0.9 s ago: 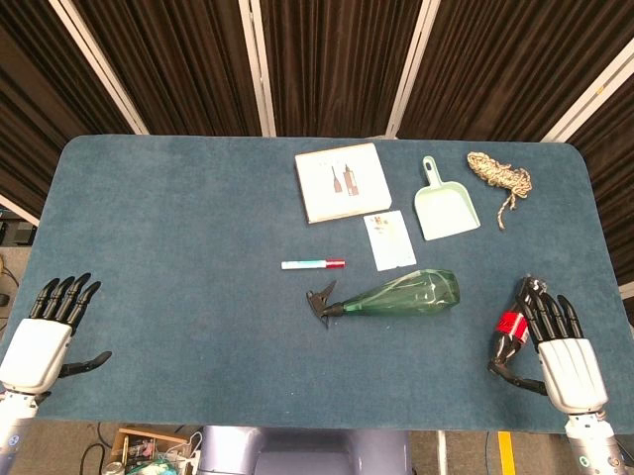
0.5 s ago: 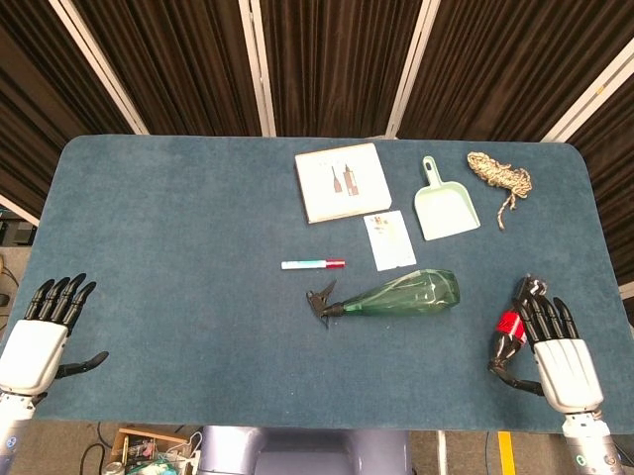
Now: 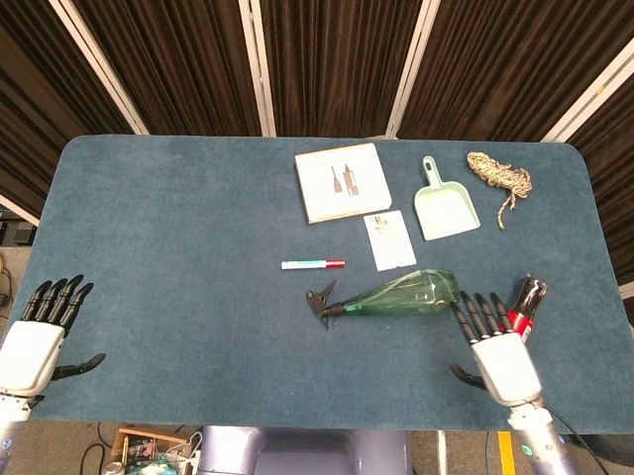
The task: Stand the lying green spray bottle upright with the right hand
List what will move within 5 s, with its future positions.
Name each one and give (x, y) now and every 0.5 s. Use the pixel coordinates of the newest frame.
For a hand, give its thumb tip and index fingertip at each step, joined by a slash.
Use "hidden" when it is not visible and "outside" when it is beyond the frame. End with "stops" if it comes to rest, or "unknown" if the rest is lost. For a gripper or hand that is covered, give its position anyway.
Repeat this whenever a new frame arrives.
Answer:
green spray bottle: (394, 296) (394, 296) (394, 296) (394, 296) (395, 288) (398, 285) (395, 281) (384, 266) (394, 269) (398, 272) (404, 269)
left robot hand: (105, 355)/(93, 284) (100, 352)/(86, 281) (100, 348)/(85, 277) (96, 343)/(79, 273) (97, 340)/(79, 271) (96, 339)/(78, 270) (96, 341)/(78, 272) (95, 342)/(77, 273) stops
right robot hand: (452, 365)/(451, 303) (396, 348)/(382, 300) (372, 328)/(356, 282) (364, 309)/(351, 269) (368, 297)/(357, 257) (373, 294)/(364, 254) (378, 295)/(368, 249) (374, 289)/(369, 252) (377, 281)/(385, 244) (392, 286)/(406, 247) (401, 281)/(405, 247)

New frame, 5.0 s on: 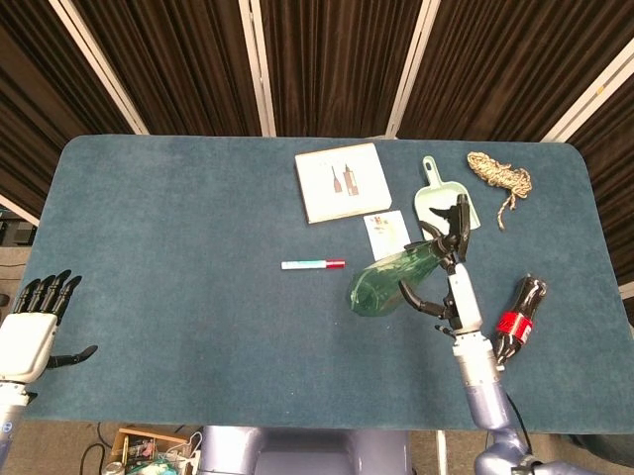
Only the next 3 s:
green spray bottle: (404, 269) (396, 278) (385, 289) (379, 290) (372, 286) (379, 284) (377, 284)
right robot hand: (401, 281)/(405, 247) (389, 296)/(397, 261) (380, 304)/(385, 271) (375, 310)/(383, 271) (373, 322)/(393, 259) (398, 326)/(421, 261) (470, 330)/(486, 263)

